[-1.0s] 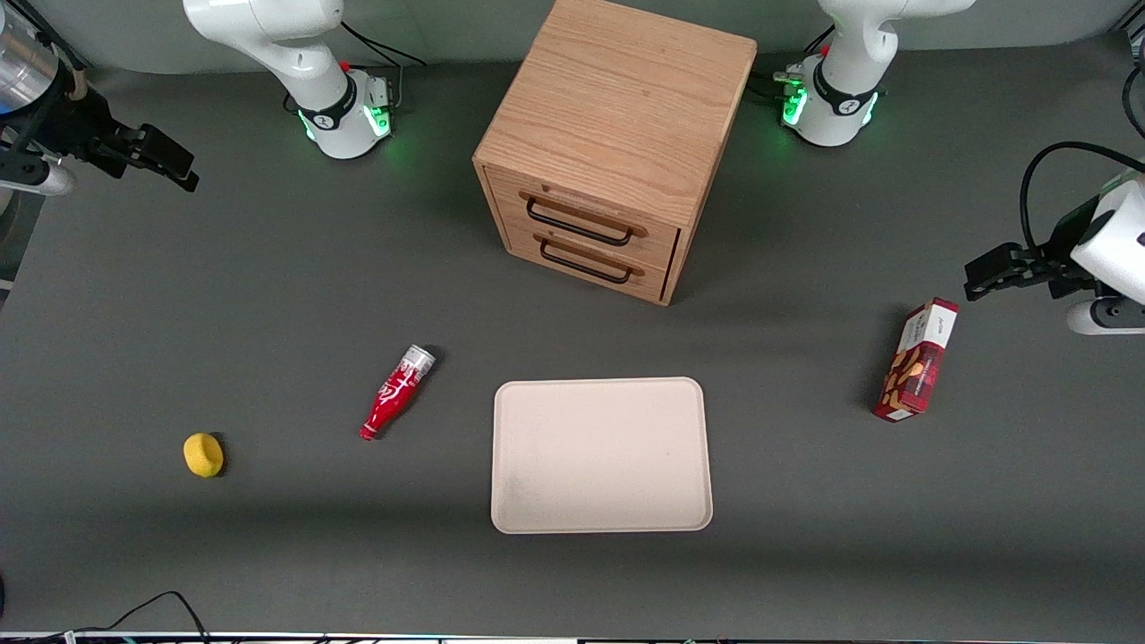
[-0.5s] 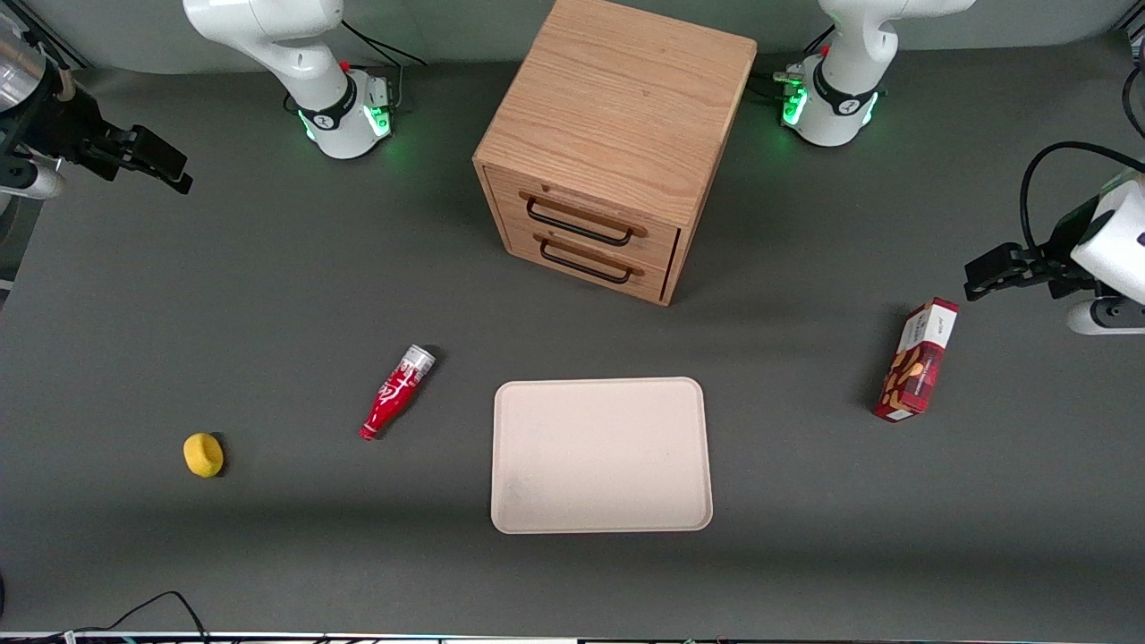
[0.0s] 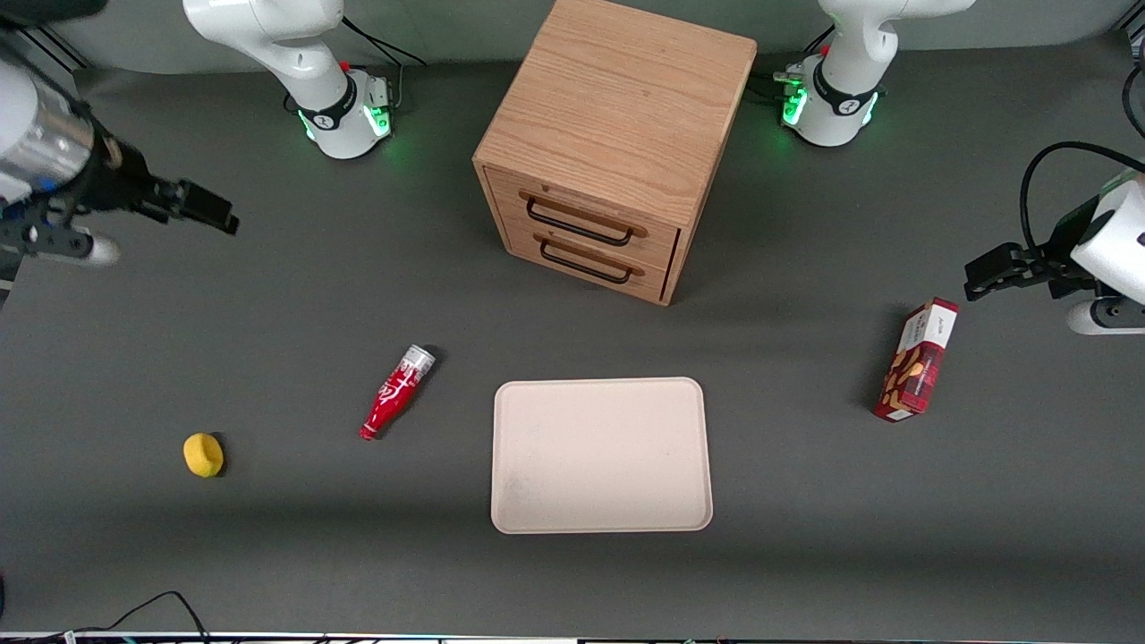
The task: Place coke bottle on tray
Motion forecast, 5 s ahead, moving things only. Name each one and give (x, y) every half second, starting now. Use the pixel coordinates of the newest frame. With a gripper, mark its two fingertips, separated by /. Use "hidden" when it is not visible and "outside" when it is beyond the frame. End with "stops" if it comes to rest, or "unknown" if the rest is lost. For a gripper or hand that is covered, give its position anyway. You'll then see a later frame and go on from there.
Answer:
red coke bottle: (397, 392) (397, 392) (397, 392) (403, 388) (409, 385) (445, 395) (487, 408) (507, 421) (512, 435) (517, 448) (519, 454)
gripper: (175, 219)/(237, 230) (329, 334)/(374, 364) (380, 376)/(413, 408) (394, 381)/(417, 402) (405, 379)/(426, 395) (365, 362)/(396, 375) (464, 392)/(497, 399) (499, 432)/(528, 430) (514, 445)/(542, 441) (509, 455)/(537, 449) (508, 457)/(543, 448)

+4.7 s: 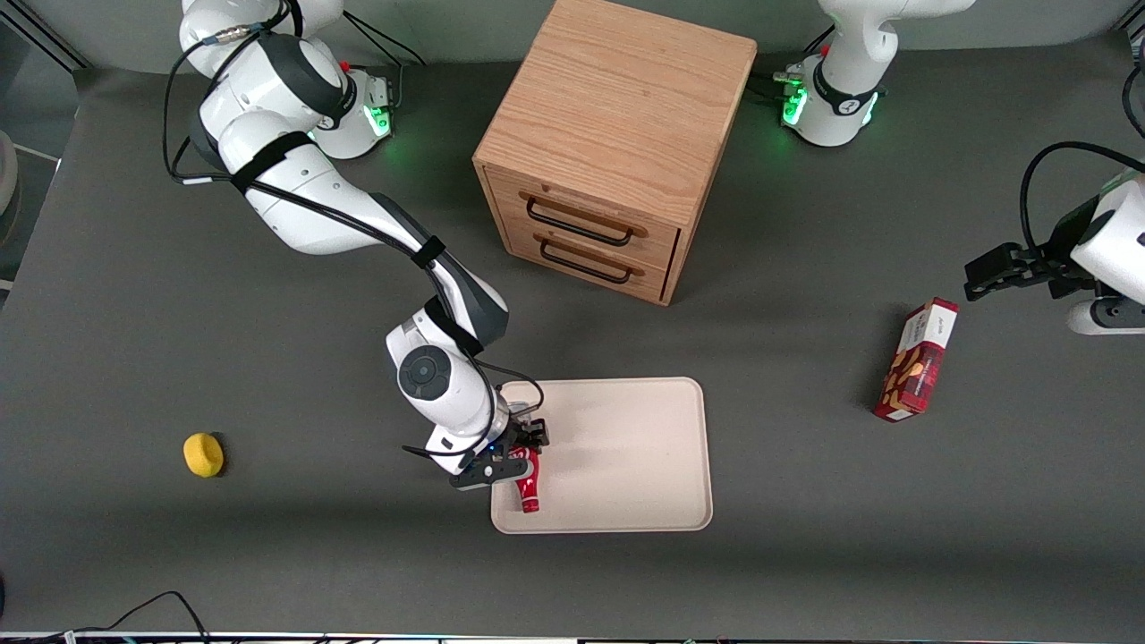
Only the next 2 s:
gripper: (512, 457)/(540, 451) (502, 458)/(548, 446) (501, 460)/(547, 447) (478, 457)/(529, 445) (344, 396)/(410, 393)

